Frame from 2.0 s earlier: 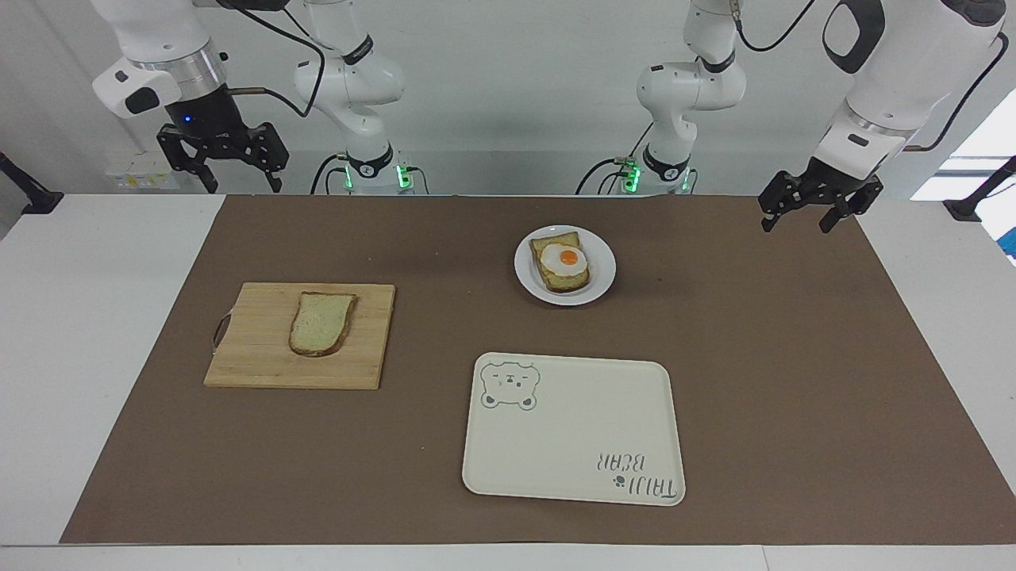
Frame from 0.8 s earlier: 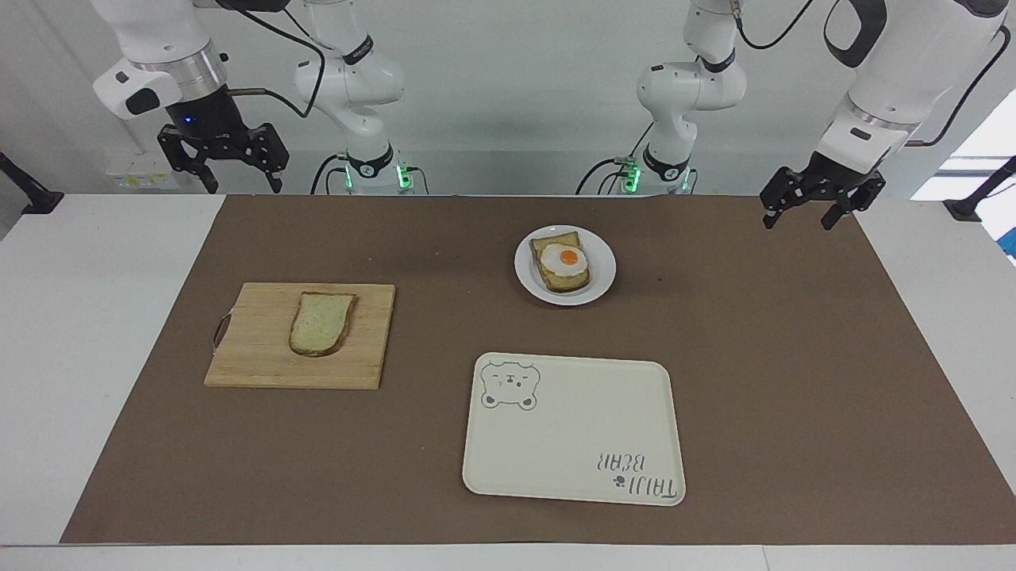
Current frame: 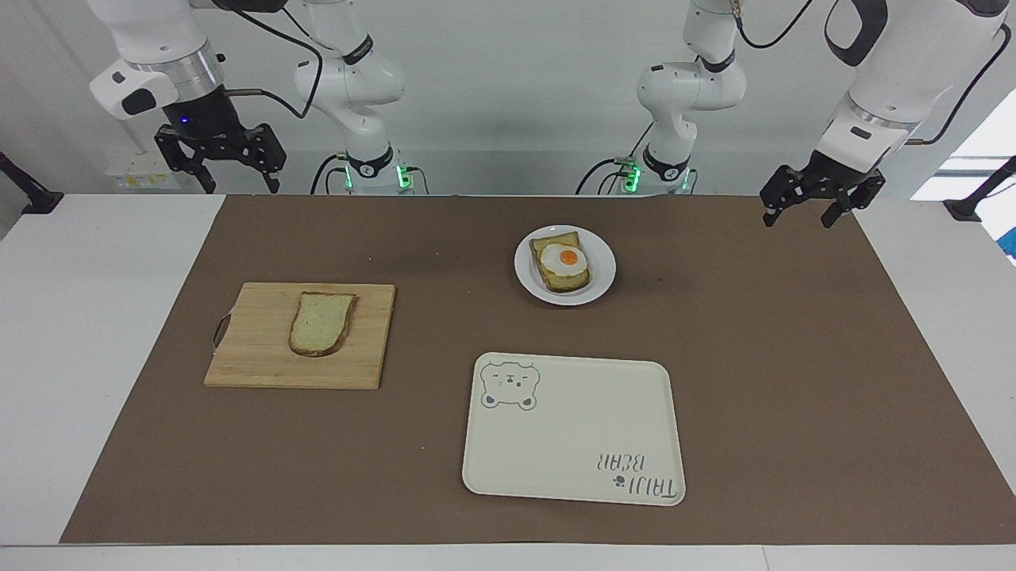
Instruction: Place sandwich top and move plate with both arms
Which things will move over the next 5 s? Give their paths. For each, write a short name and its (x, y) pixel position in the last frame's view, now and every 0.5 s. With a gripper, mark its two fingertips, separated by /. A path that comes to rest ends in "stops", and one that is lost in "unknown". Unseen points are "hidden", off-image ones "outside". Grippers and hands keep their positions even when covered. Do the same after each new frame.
plain bread slice: (322, 324) (322, 324) (322, 324) (322, 324) (322, 324) (322, 324) (322, 324) (324, 324) (324, 324) (328, 322) (350, 307)
robot's right gripper: (214, 190)/(273, 189) (215, 190)/(274, 190) (231, 230)/(286, 229) (257, 300)/(308, 297) (267, 330)/(312, 326) (277, 336)/(318, 329) (290, 337)/(317, 333) (296, 337)/(310, 335) (300, 337)/(307, 336) (304, 335)/(310, 334) (323, 317)/(330, 315)

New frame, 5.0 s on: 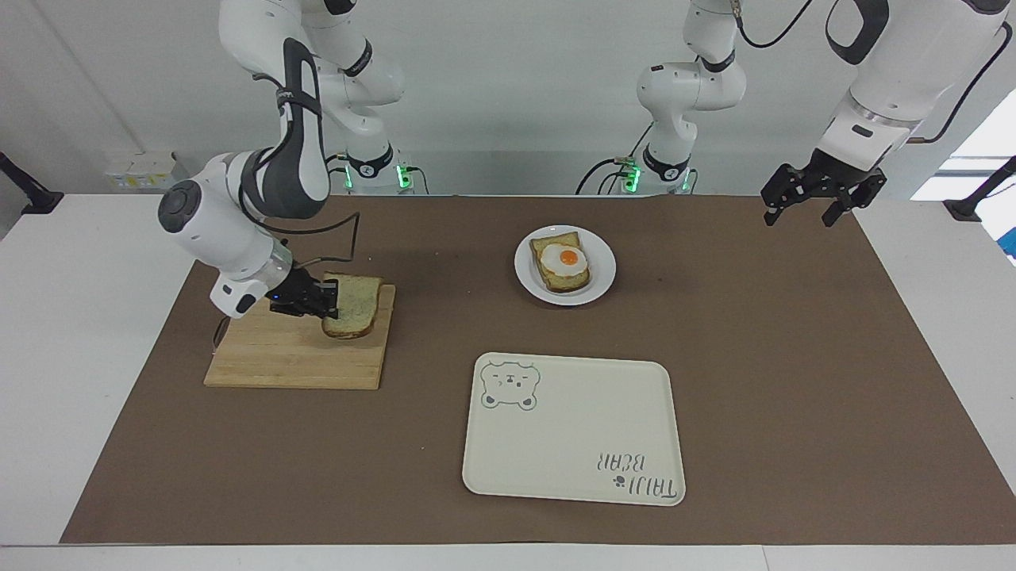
plain bread slice: (351, 306) (413, 295) (483, 273) (544, 256) (565, 249) (560, 252) stops
robot's left gripper: (771, 222)/(825, 222) (771, 222)/(825, 222) (771, 222)/(825, 222) (771, 222)/(825, 222) (771, 222)/(825, 222) (771, 222)/(825, 222) (771, 222)/(825, 222) (766, 221)/(819, 222) (688, 230)/(731, 240) (635, 254)/(669, 266) (603, 255)/(629, 271)
robot's right gripper: (327, 317)/(333, 315) (392, 308)/(399, 306) (464, 286)/(470, 284) (531, 265)/(537, 263) (550, 260)/(556, 258) (544, 263)/(550, 261) (540, 265)/(547, 263) (520, 273)/(552, 263) (470, 294)/(512, 284) (422, 284)/(467, 277) (379, 282)/(424, 280)

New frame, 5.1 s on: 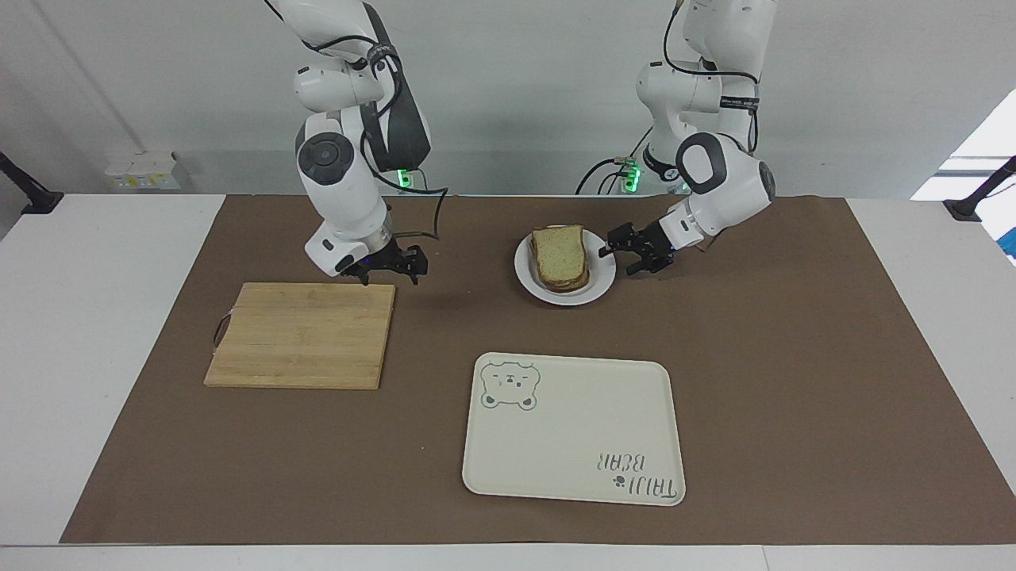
plain bread slice: (559, 255) (556, 254) (551, 251) (552, 256) (557, 273) (556, 304) (556, 347) (561, 383) (564, 402) stops
white round plate: (565, 265) (562, 265) (557, 262) (560, 268) (565, 284) (565, 317) (565, 360) (572, 397) (575, 414) stops
toast with fried egg: (560, 262) (559, 262) (554, 259) (557, 264) (560, 281) (560, 312) (560, 355) (565, 391) (568, 408) stops
robot's left gripper: (599, 255)/(625, 271) (590, 262)/(598, 268) (590, 264)/(592, 266) (594, 266)/(596, 267) (601, 282)/(603, 284) (606, 314)/(607, 316) (607, 355)/(609, 356) (612, 386)/(614, 387) (615, 402)/(618, 402) (649, 395)/(675, 401) (716, 337)/(765, 341)
robot's right gripper: (368, 282)/(414, 281) (325, 278)/(372, 281) (275, 265)/(322, 272) (248, 251)/(298, 258) (232, 230)/(285, 237) (218, 193)/(272, 200) (208, 173)/(268, 175) (205, 173)/(265, 175) (198, 171)/(256, 174) (200, 172)/(259, 174) (212, 181)/(271, 181)

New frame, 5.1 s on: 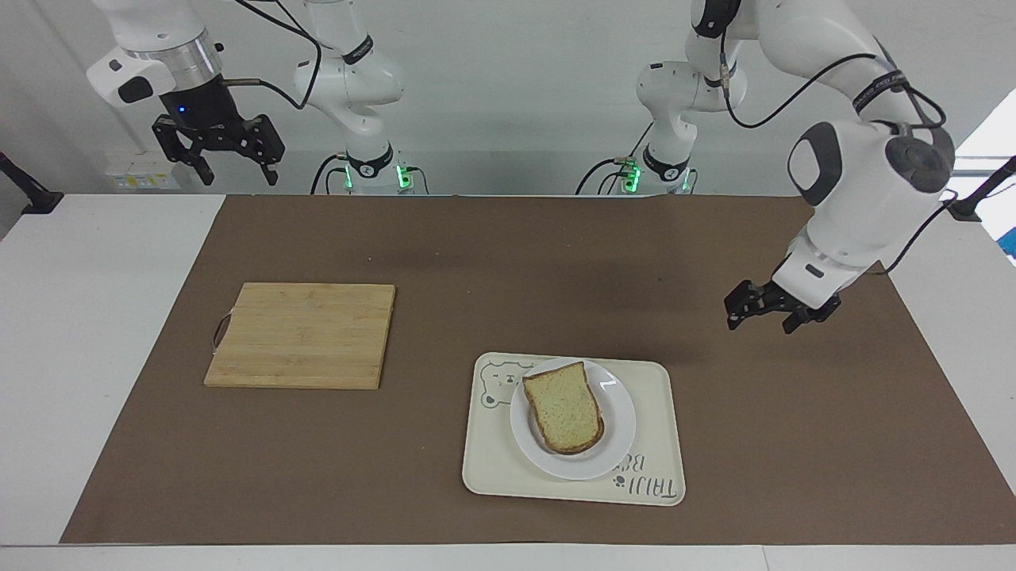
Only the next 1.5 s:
robot's left gripper: (732, 325)/(782, 328) (773, 249)/(827, 253) (784, 212)/(840, 216) (795, 214)/(851, 216)

